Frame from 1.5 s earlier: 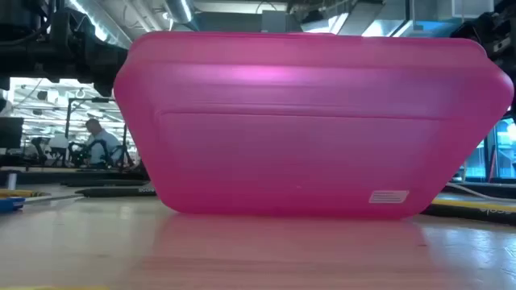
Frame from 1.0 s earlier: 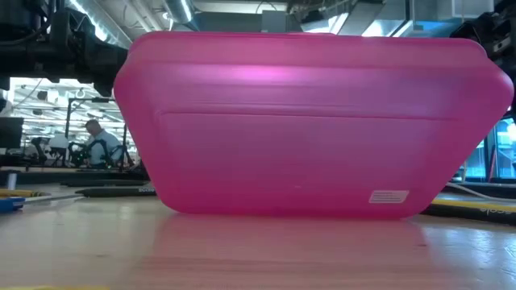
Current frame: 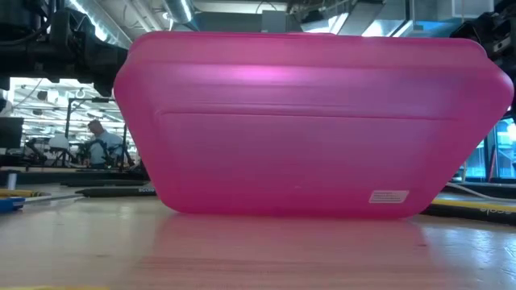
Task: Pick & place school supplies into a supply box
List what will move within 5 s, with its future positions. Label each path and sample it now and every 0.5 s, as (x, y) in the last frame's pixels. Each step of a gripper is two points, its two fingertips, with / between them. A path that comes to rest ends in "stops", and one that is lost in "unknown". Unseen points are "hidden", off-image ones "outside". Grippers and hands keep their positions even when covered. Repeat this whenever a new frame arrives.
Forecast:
robot's left gripper: (146, 70)/(142, 59) (146, 70)/(142, 59) (146, 70)/(142, 59) (146, 70)/(142, 59) (146, 70)/(142, 59) (146, 70)/(142, 59) (146, 70)/(142, 59) (146, 70)/(142, 59) (146, 69)/(142, 56) (157, 74)/(160, 65) (100, 143)/(109, 144)
robot's right gripper: (411, 65)/(402, 73) (411, 65)/(402, 73) (411, 65)/(402, 73) (411, 65)/(402, 73) (411, 65)/(402, 73) (411, 65)/(402, 73) (411, 57)/(402, 67) (411, 58)/(402, 68) (403, 66)/(397, 74) stops

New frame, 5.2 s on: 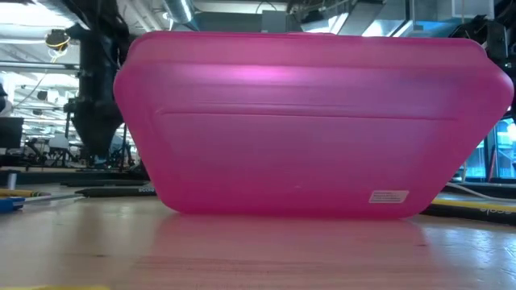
pink plastic supply box: (310, 125) (310, 125) (310, 125) (310, 125) (310, 125) (310, 125) (310, 125) (310, 125) (312, 120) (316, 110) (315, 112)
black pen: (115, 183) (115, 183) (115, 183) hidden hidden hidden (278, 122) (278, 125) (278, 184) (284, 212) (288, 197)
robot's left gripper: (91, 157)/(100, 160) (88, 180)/(97, 183) (85, 186)/(91, 190) (90, 189)/(90, 189) (137, 146)/(137, 145) (255, 62)/(255, 61) (251, 99)/(251, 97) (252, 100)/(252, 98) (244, 169)/(244, 167) (236, 215)/(236, 213) (249, 190)/(249, 185)
robot's right gripper: (401, 69)/(395, 77) (401, 69)/(395, 77) (401, 69)/(395, 77) (393, 78)/(392, 83) (393, 85)/(392, 91) stops

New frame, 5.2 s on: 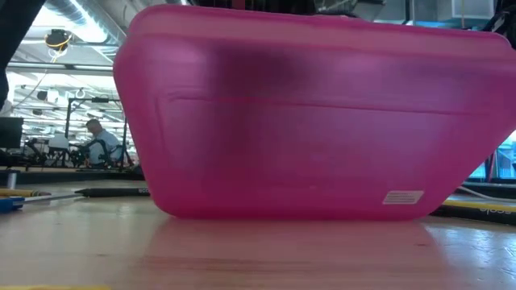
black pen: (289, 182) (302, 127) (306, 150) (305, 214) stops
robot's left gripper: (252, 154)/(253, 149) (270, 97)/(270, 88) (274, 136)/(275, 125) (249, 153)/(250, 140) (233, 109)/(232, 103) (221, 92)/(221, 87) (216, 107)/(217, 104) stops
robot's right gripper: (393, 85)/(392, 92) (393, 85)/(392, 92) (392, 86)/(392, 93) (392, 87)/(392, 93) (392, 85)/(392, 92) (398, 48)/(397, 56) (384, 93)/(385, 97) (383, 146)/(380, 147) (398, 186)/(390, 185) (400, 198)/(393, 196) (398, 197)/(396, 196)

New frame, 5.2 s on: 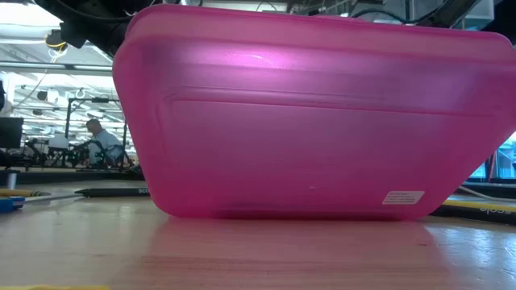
marker with dark ends: hidden hidden hidden hidden (345, 140) (333, 166) (304, 142) (291, 142) (295, 164) (304, 186) (314, 205)
robot's right gripper: (402, 190)/(400, 190) (381, 145)/(379, 147) (370, 62)/(365, 70) (372, 84)/(367, 92) (384, 112)/(379, 121) (377, 153)/(372, 162) (335, 121)/(331, 131) (340, 112)/(335, 125) (338, 162)/(333, 171) (334, 173)/(328, 183) (351, 158)/(338, 179)

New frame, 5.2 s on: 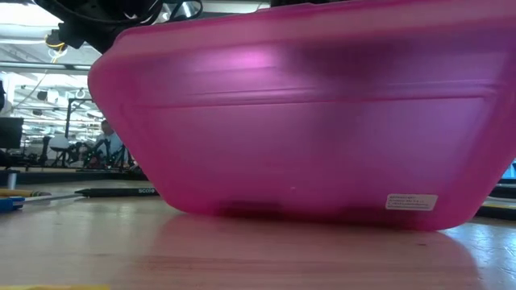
yellow pencil: (11, 193) (11, 193) (11, 193) (11, 193) (11, 193) (11, 193) (11, 193) (11, 192) (11, 190) (11, 188) (40, 159)
robot's left gripper: (211, 115)/(211, 112) (208, 113)/(208, 110) (203, 111)/(202, 107) (204, 111)/(203, 107) (140, 130)/(137, 128) (76, 147)/(67, 145) (43, 187)/(31, 187) (27, 206)/(19, 207) (34, 195)/(32, 196) (40, 189)/(39, 189) (83, 163)/(83, 163)
robot's right gripper: (340, 125)/(329, 146) (412, 61)/(391, 78) (403, 50)/(388, 61) (403, 74)/(390, 82) (396, 80)/(387, 88) stops

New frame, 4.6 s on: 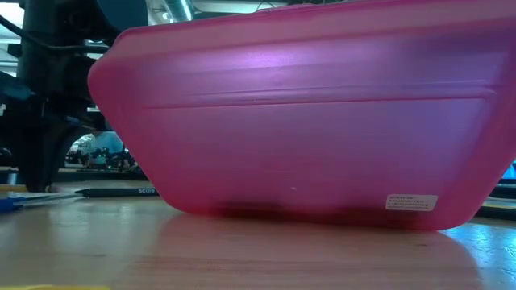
pink plastic supply box: (321, 113) (321, 113) (321, 113) (321, 113) (321, 113) (321, 113) (321, 113) (321, 134) (322, 187) (336, 187) (336, 182)
yellow pencil: (11, 188) (47, 152) hidden hidden hidden hidden hidden hidden hidden hidden hidden
robot's left gripper: (40, 189)/(39, 189) (112, 144)/(112, 144) (284, 6)/(284, 6) (294, 25)/(294, 25) (287, 56)/(287, 56) (267, 53)/(267, 53) (252, 68)/(252, 68) (242, 149)/(242, 149) (265, 224)/(265, 224) (289, 218)/(289, 219) (285, 213)/(285, 213)
robot's right gripper: (397, 83)/(388, 92) (397, 83)/(388, 92) (398, 84)/(388, 92) (397, 94)/(387, 101) (387, 102)/(378, 110) (378, 107)/(370, 115) (374, 107)/(368, 116) (374, 107)/(368, 116) (370, 101)/(363, 110) (361, 87)/(354, 96) (365, 83)/(357, 92)

